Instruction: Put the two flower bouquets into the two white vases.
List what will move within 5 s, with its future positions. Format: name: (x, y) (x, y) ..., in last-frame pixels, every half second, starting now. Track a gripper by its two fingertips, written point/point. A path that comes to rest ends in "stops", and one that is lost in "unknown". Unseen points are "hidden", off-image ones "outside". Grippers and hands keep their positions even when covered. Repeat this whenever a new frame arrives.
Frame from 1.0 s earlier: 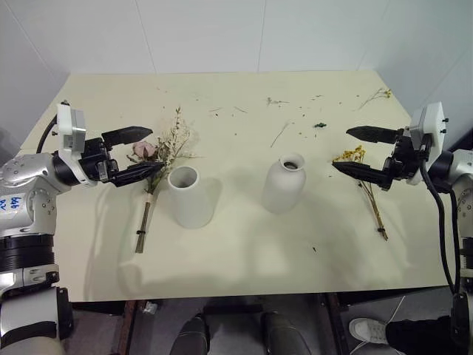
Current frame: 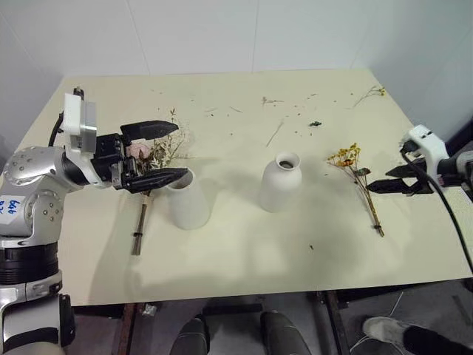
yellow flower bouquet: (358, 182) (358, 177) (364, 158) (350, 87) (311, 61) (298, 84) (289, 127) (285, 135) (285, 135) (287, 135) (290, 135)
pink rose bouquet: (152, 175) (152, 176) (152, 176) (149, 177) (153, 175) (154, 175) (154, 175) (154, 175) (154, 175) (135, 124) (103, 37)
left gripper: (179, 127)/(188, 171) (169, 125)/(181, 170) (167, 122)/(179, 164) (160, 121)/(173, 157) (145, 121)/(163, 153) (136, 133)/(156, 160) (127, 153)/(150, 172) (150, 190)/(159, 196) (154, 206)/(157, 209) (135, 166)/(137, 169) (129, 95)/(133, 98)
right gripper: (385, 174)/(366, 187) (363, 186)/(354, 193) (369, 170)/(366, 173) (349, 113)/(347, 116) (303, 93)/(299, 98) (311, 102)/(305, 118) (340, 121)/(330, 155) (336, 146)/(335, 192) (317, 171)/(322, 218) (312, 169)/(315, 213) (311, 160)/(311, 202)

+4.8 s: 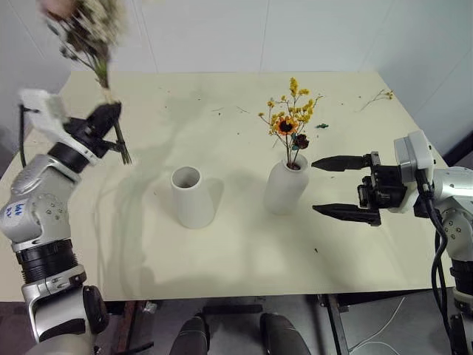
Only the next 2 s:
pink rose bouquet: (95, 44) (117, 26) (162, 54) (193, 93) (202, 114)
left gripper: (118, 103)/(121, 106) (146, 82)/(150, 86) (182, 113)/(185, 117) (183, 129)/(198, 146) (145, 143)/(162, 172)
right gripper: (311, 164)/(313, 207) (310, 153)/(307, 194) (313, 153)/(307, 193) (314, 152)/(307, 191) (336, 154)/(327, 192)

